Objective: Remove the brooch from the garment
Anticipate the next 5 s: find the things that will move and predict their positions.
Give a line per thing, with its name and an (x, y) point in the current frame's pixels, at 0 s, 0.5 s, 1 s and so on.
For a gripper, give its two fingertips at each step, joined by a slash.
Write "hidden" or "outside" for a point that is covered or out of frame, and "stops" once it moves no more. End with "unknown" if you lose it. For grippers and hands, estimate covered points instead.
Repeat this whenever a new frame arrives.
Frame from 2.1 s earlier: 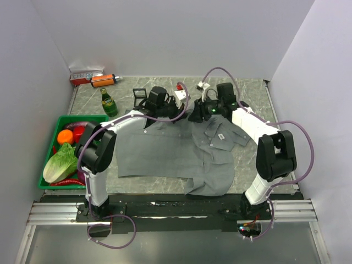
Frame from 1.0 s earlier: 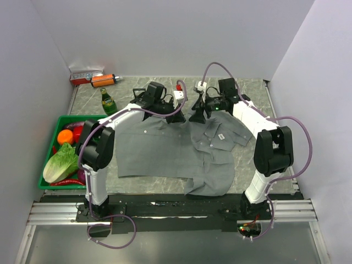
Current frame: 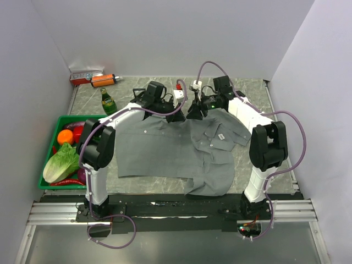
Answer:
small round brooch: (186, 117) (184, 116) (186, 115) (185, 113) (185, 111) (182, 106) (173, 96) (167, 102) (165, 103) (163, 104) (162, 103)
robot's left gripper: (186, 120)/(186, 120) (184, 119)/(184, 119) (184, 118)/(184, 118) (181, 117)/(181, 117) (183, 114)/(183, 114) (178, 111)/(178, 111) (174, 104)/(174, 104) (165, 108)/(165, 108) (163, 108)/(163, 108) (160, 108)/(160, 108) (160, 107)/(160, 107)
robot's right gripper: (186, 117)/(188, 112) (183, 117)/(186, 112) (189, 123)/(191, 112) (190, 118)/(191, 116) (187, 119)/(187, 119) (190, 123)/(191, 121) (192, 105)/(202, 95) (187, 98)/(192, 87) (171, 112)/(172, 98) (166, 111)/(167, 98) (164, 109)/(166, 97)

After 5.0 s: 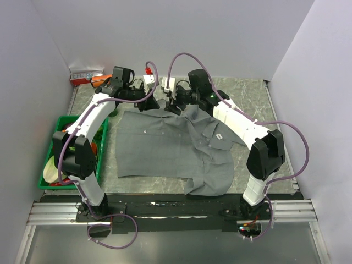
robot's right gripper: (164, 109)/(166, 97) (162, 106)/(164, 96) (161, 106)/(162, 99) (161, 105)/(162, 101) (161, 103)/(161, 101) (160, 103)/(161, 102) (159, 106)/(160, 101) (164, 108)/(165, 100) (163, 104)/(163, 95) (162, 108)/(163, 100) (161, 107)/(162, 101)

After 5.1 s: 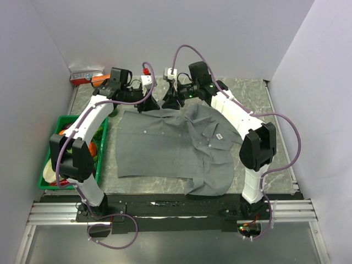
small round brooch: (161, 103) (161, 103) (160, 101) (160, 100) (157, 99) (155, 96) hidden hidden hidden hidden hidden
grey button-up shirt: (181, 147) (181, 147) (181, 147) (181, 147) (181, 148) (182, 150) (188, 154) (196, 155) stops
robot's left gripper: (160, 108)/(160, 108) (160, 107)/(160, 107) (160, 106)/(160, 106) (159, 105)/(159, 105) (154, 104)/(154, 104) (152, 101)/(152, 101) (148, 101)/(148, 101) (140, 100)/(140, 100) (136, 99)/(136, 99) (137, 102)/(137, 102) (136, 100)/(138, 102)
robot's right gripper: (161, 107)/(162, 101) (160, 106)/(161, 102) (160, 103)/(161, 100) (163, 103)/(165, 98) (188, 104)/(195, 96) (188, 131)/(195, 119) (213, 152)/(213, 142) (209, 133)/(212, 118) (206, 122)/(212, 107) (207, 124)/(214, 110) (206, 125)/(213, 111)

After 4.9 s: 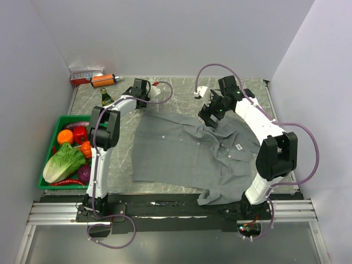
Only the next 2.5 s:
robot's left gripper: (136, 100)/(137, 102) (136, 100)/(139, 104) (137, 102)/(140, 106) (137, 103)/(140, 107) (147, 100)/(152, 106) (130, 57)/(146, 67)
robot's right gripper: (206, 125)/(213, 111) (206, 126)/(212, 112) (206, 126)/(212, 112) (205, 126)/(212, 112) (202, 115)/(210, 102) (219, 60)/(238, 55)

